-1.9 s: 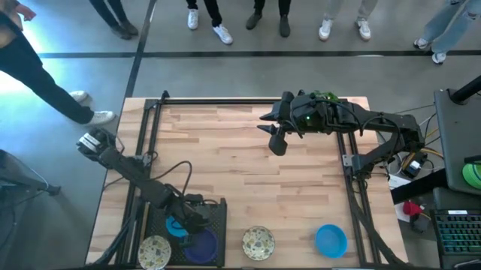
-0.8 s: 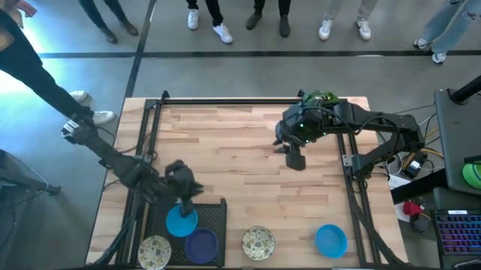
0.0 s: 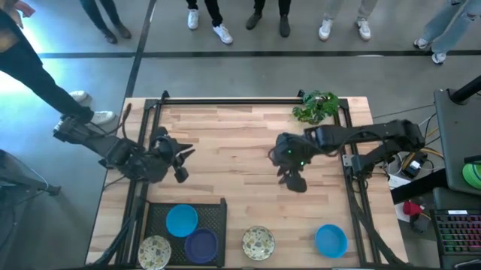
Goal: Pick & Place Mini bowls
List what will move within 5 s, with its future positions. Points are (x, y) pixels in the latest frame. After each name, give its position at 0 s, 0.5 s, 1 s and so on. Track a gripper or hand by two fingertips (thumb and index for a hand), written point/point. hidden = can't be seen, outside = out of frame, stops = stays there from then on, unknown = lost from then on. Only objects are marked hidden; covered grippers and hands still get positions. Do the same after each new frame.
patterned ceramic bowl: (259, 243) (259, 243) (259, 243) (259, 243) (259, 243) (259, 243) (259, 242) (261, 241) (264, 232) (259, 200) (241, 163)
robot's right gripper: (279, 184)/(277, 177) (272, 205)/(269, 198) (265, 220)/(262, 213) (259, 226)/(256, 220) (257, 231)/(254, 224) (258, 235)/(255, 228) (255, 233)/(254, 229) (254, 229)/(254, 229) (258, 225)/(258, 225) (258, 188)/(258, 188) (241, 149)/(241, 149)

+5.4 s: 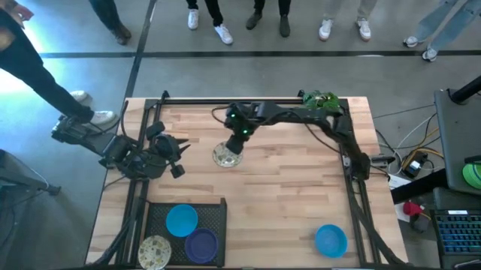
patterned ceramic bowl: (227, 154) (220, 155) (216, 156) stops
person's hand: (22, 20)/(29, 20) (26, 19)/(32, 20) (30, 19)/(36, 20) (32, 20)/(38, 21) (31, 20)/(37, 22) (30, 20)/(36, 21) (32, 17)/(38, 19) (32, 19)/(38, 20) (32, 21)/(38, 22) (30, 20)/(36, 21) (29, 18)/(35, 20)
robot's left gripper: (188, 140)/(190, 144) (187, 139)/(189, 143) (187, 138)/(189, 142) (187, 138)/(189, 142) (187, 138)/(189, 142) (187, 138)/(189, 142) (187, 138)/(189, 142) (187, 139)/(189, 142) (187, 139)/(190, 143) (191, 142)/(196, 146) (194, 143)/(199, 145)
robot's right gripper: (230, 146)/(230, 146) (218, 146)/(218, 146) (219, 147)/(219, 147) (220, 150)/(220, 150) (220, 151)/(220, 150) (220, 151)/(220, 150) (219, 153)/(221, 149) (220, 155)/(223, 149) (227, 147)/(228, 140) (237, 132)/(237, 124) (241, 130)/(241, 121)

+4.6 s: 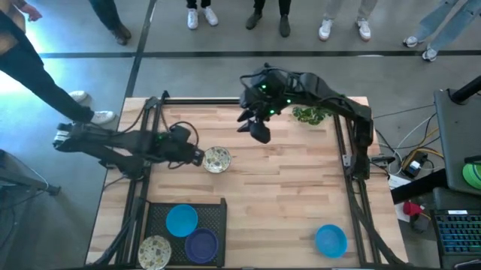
patterned ceramic bowl: (216, 160) (216, 160) (216, 160) (216, 160) (216, 160) (217, 160) (215, 159) (201, 164) (182, 179) (166, 196) (159, 218)
person's hand: (29, 20)/(36, 21) (28, 18)/(35, 19) (24, 18)/(30, 20) (17, 21)/(23, 24) (17, 21)/(23, 24) (16, 19)/(22, 22) (15, 18)/(23, 22) (16, 18)/(24, 23) (18, 21)/(25, 26) stops
robot's left gripper: (192, 144)/(197, 147) (194, 145)/(200, 146) (198, 150)/(203, 152) (200, 153)/(206, 155) (202, 156)/(207, 158) (207, 157)/(207, 157) (206, 156)/(206, 156) (195, 152)/(195, 152) (184, 166)/(184, 166) (170, 183)/(170, 184) (163, 205)/(163, 206)
robot's right gripper: (238, 131)/(238, 123) (241, 130)/(241, 121) (241, 130)/(241, 121) (241, 130)/(241, 121) (241, 130)/(241, 121) (241, 130)/(241, 121) (241, 130)/(241, 122) (241, 130)/(241, 121) (241, 129)/(240, 121) (242, 133)/(240, 126) (249, 147)/(244, 142)

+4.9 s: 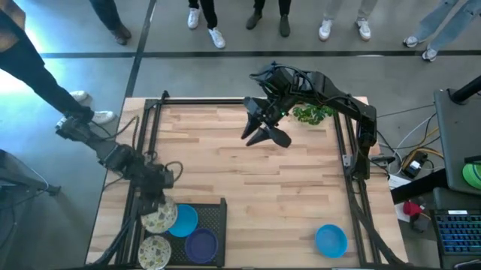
patterned ceramic bowl: (159, 214) (157, 234) (154, 249) (153, 253) stops
person's hand: (20, 24)/(26, 29) (19, 24)/(26, 28) (23, 20)/(30, 24) (30, 15)/(38, 19) (30, 16)/(39, 19) (31, 17)/(40, 19) (30, 16)/(39, 18) (25, 15)/(34, 17) (28, 14)/(36, 17) (37, 11)/(44, 16) (38, 19)/(45, 22)
robot's left gripper: (165, 200)/(165, 201) (164, 221)/(164, 222) (161, 235)/(161, 235) (162, 238)/(162, 239) stops

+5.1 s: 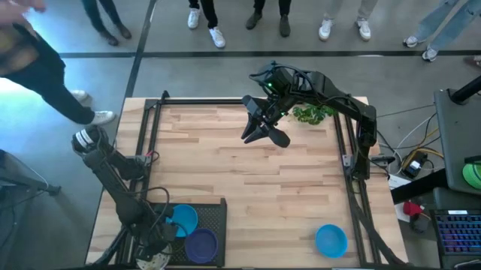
person's hand: (35, 10)/(43, 11) (41, 20)/(48, 24) (22, 6)/(29, 9) (17, 14)/(24, 17) (2, 23)/(8, 25) outside outside outside outside outside outside
robot's left gripper: (162, 240)/(161, 242) (161, 241)/(161, 241) (162, 239)/(160, 244) (160, 240)/(158, 245) (158, 237)/(156, 241) (157, 233)/(155, 238) (157, 235)/(155, 240) (153, 224)/(151, 229) (172, 186)/(172, 191) (178, 160)/(180, 164) (185, 150)/(187, 154)
robot's right gripper: (246, 143)/(243, 139) (246, 142)/(244, 140) (246, 142)/(244, 140) (246, 142)/(243, 139) (245, 142)/(244, 140) (245, 142)/(243, 139) (245, 142)/(243, 139) (245, 142)/(243, 139) (263, 151)/(261, 149) (281, 171)/(279, 169) (307, 181)/(306, 178)

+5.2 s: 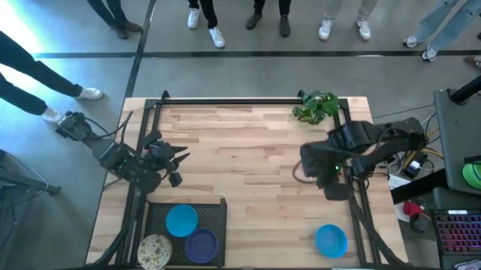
light blue bowl: (331, 241) (331, 241) (331, 241) (331, 241) (332, 241) (334, 242) (334, 242) (332, 238) (330, 238) (316, 230) (302, 213)
robot's left gripper: (187, 148)/(189, 153) (187, 143)/(190, 147) (189, 142)/(191, 146) (190, 148)/(192, 152) (190, 147)/(192, 151) (190, 147)/(192, 151) (190, 147)/(192, 151) (191, 146)/(193, 151) (191, 146)/(193, 151) (191, 150)/(193, 154) (192, 159)/(192, 164)
robot's right gripper: (318, 189)/(317, 186) (335, 205)/(334, 202) (329, 224)/(328, 221) (326, 228)/(325, 225) (323, 227)/(321, 225) (324, 231)/(322, 228) (326, 230)/(325, 228) (326, 227)/(325, 225) (323, 228)/(323, 227) (315, 229)/(315, 229) (299, 190)/(299, 190)

